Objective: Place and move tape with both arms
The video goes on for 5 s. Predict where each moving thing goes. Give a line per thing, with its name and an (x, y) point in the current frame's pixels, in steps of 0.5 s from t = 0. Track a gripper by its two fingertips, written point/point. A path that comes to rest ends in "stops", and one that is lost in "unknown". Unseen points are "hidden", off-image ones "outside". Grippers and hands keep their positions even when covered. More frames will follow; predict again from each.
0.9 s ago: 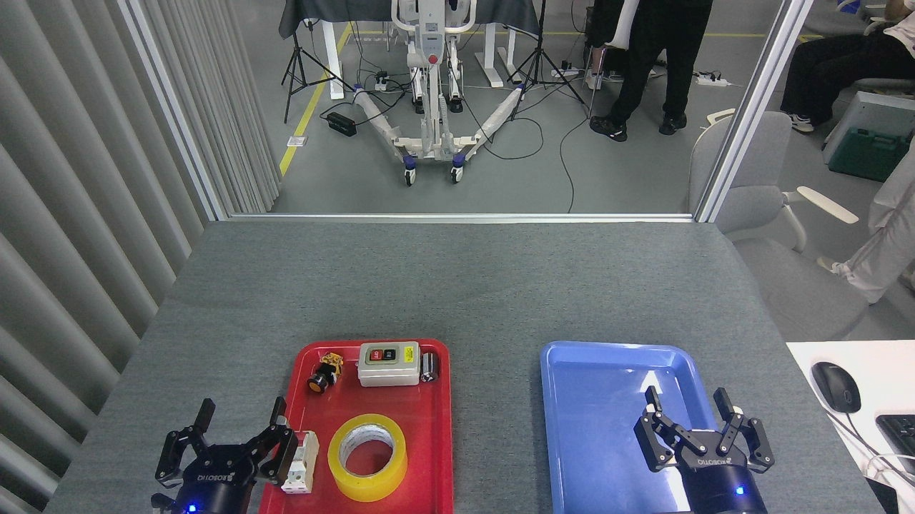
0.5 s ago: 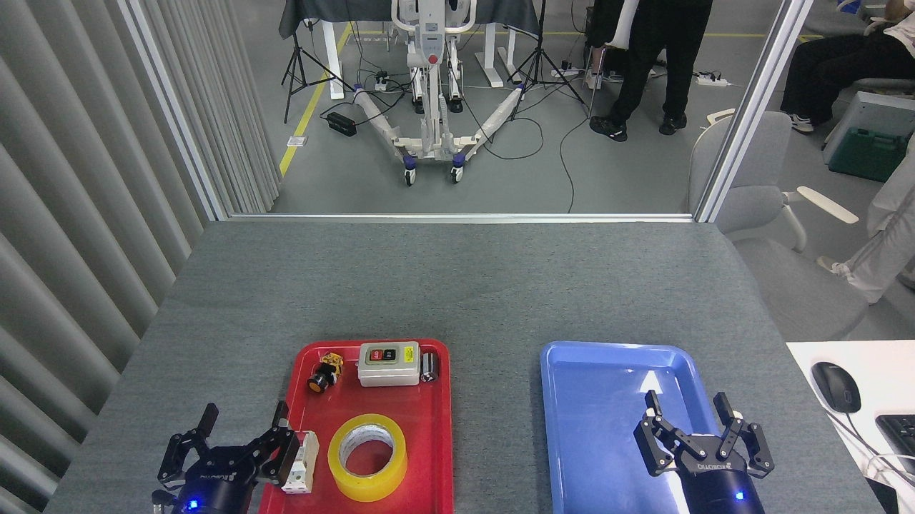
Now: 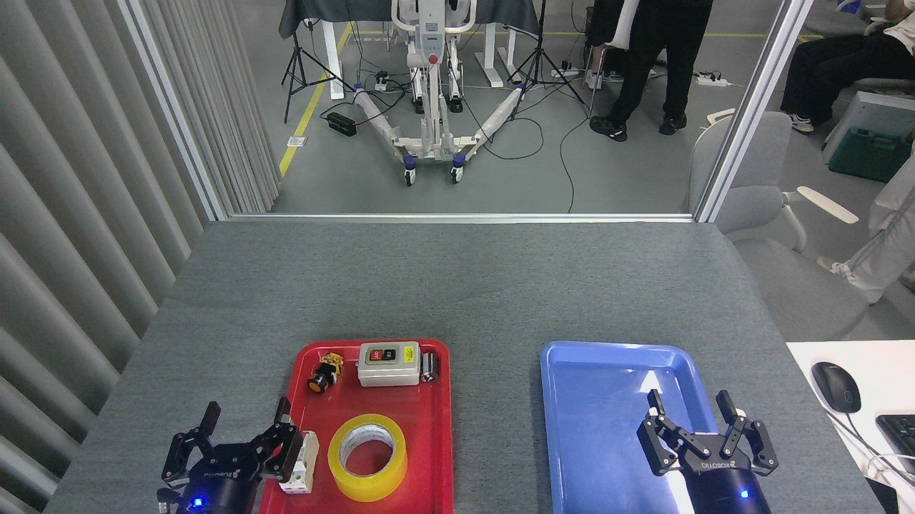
yellow tape roll: (367, 457) (367, 457) (367, 457) (367, 457) (367, 457) (370, 459) (406, 451) (489, 437) (546, 440) (556, 443) (565, 451)
robot's left gripper: (216, 402)/(281, 396) (235, 383)/(299, 381) (289, 395)/(347, 401) (320, 411)/(374, 425) (316, 422)/(358, 438) (333, 432)/(351, 440) (377, 439)/(377, 439) (497, 408)/(497, 408) (542, 415)/(542, 415) (544, 416)/(544, 416) (554, 427)/(554, 427)
robot's right gripper: (718, 391)/(654, 391) (723, 391)/(658, 392) (727, 397)/(662, 395) (717, 397)/(653, 397) (713, 398)/(649, 400) (706, 413)/(642, 413) (705, 419)/(640, 418) (686, 420)/(622, 424) (687, 438)/(634, 476) (643, 461)/(593, 508) (601, 467)/(564, 507)

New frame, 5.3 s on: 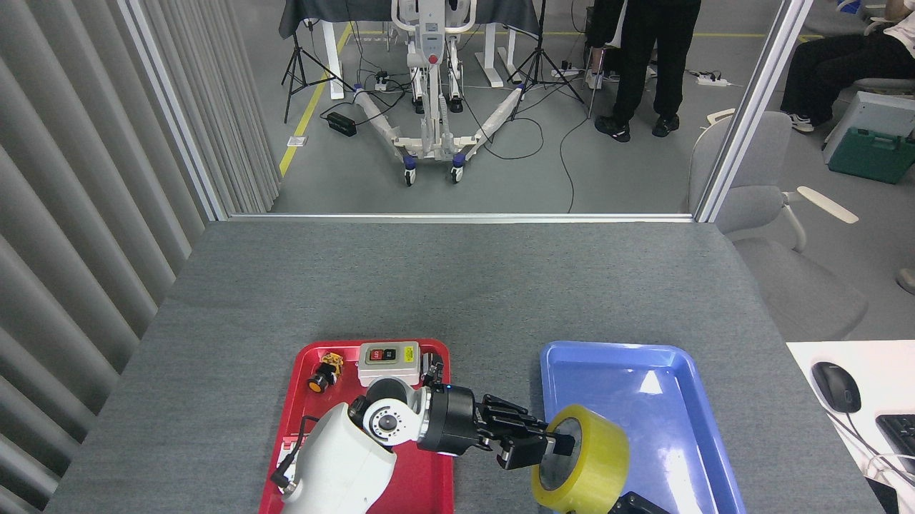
yellow tape roll: (580, 461) (624, 452) (672, 439) (705, 426) (687, 425) (660, 436) (646, 454) stops
robot's left gripper: (569, 438)/(569, 438) (537, 419)/(565, 448) (409, 374)/(437, 381) (272, 393)/(309, 398) (245, 377)/(298, 379) (253, 387)/(313, 395) (247, 369)/(309, 377) (250, 369)/(312, 376) (247, 380)/(308, 385) stops
robot's right gripper: (572, 481)/(565, 489) (589, 483)/(589, 483) (645, 450)/(645, 450) (698, 445)/(698, 445) (667, 437)/(666, 438) (654, 436)/(624, 454) (665, 430)/(615, 458) (703, 388)/(645, 393) (706, 409)/(640, 405) (698, 411)/(631, 410) (700, 419)/(632, 418)

